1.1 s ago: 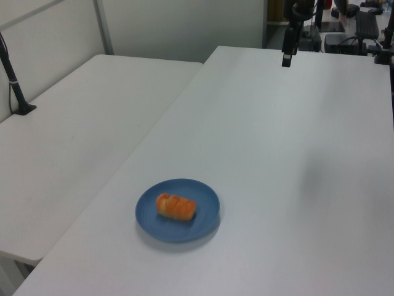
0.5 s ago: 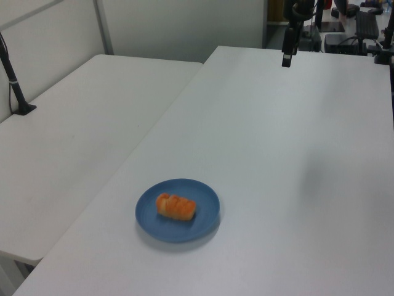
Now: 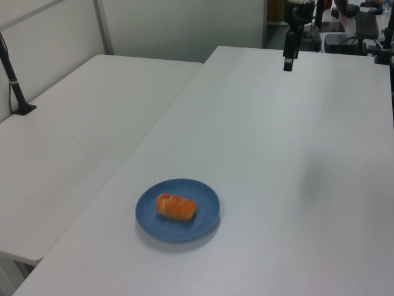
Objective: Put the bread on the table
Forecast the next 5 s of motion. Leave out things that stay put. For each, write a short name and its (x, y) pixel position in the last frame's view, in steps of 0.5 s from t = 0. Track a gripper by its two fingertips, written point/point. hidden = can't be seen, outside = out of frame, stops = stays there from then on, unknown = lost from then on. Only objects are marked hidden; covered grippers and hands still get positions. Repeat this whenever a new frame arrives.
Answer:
bread roll: (176, 207) (176, 207) (176, 207) (176, 207) (176, 207) (176, 207) (176, 207) (176, 208) (175, 208) (173, 202) (171, 151)
gripper: (293, 60)/(288, 71) (285, 77)/(279, 89) (256, 94)/(245, 107) (228, 123)/(213, 141) (201, 148)/(184, 164) (191, 173)/(175, 192) (188, 187)/(171, 207) (188, 192)/(172, 213) (183, 204)/(175, 216) (180, 203)/(175, 210) (176, 147)/(170, 152)

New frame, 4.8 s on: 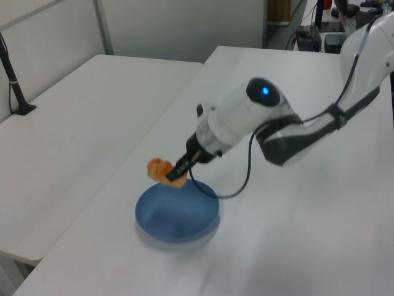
bread roll: (167, 173) (180, 103) (202, 62) (227, 52) (246, 50) (248, 58) (240, 70) (239, 79) stops
gripper: (175, 170)/(169, 176) (188, 101)/(181, 105) (210, 61)/(204, 64) (237, 47)/(233, 50) (254, 48)/(250, 52) (253, 56)/(250, 60) (246, 71)/(244, 75) (245, 78)/(242, 83) (247, 67)/(240, 79) (254, 39)/(244, 45) (304, 28)/(289, 32)

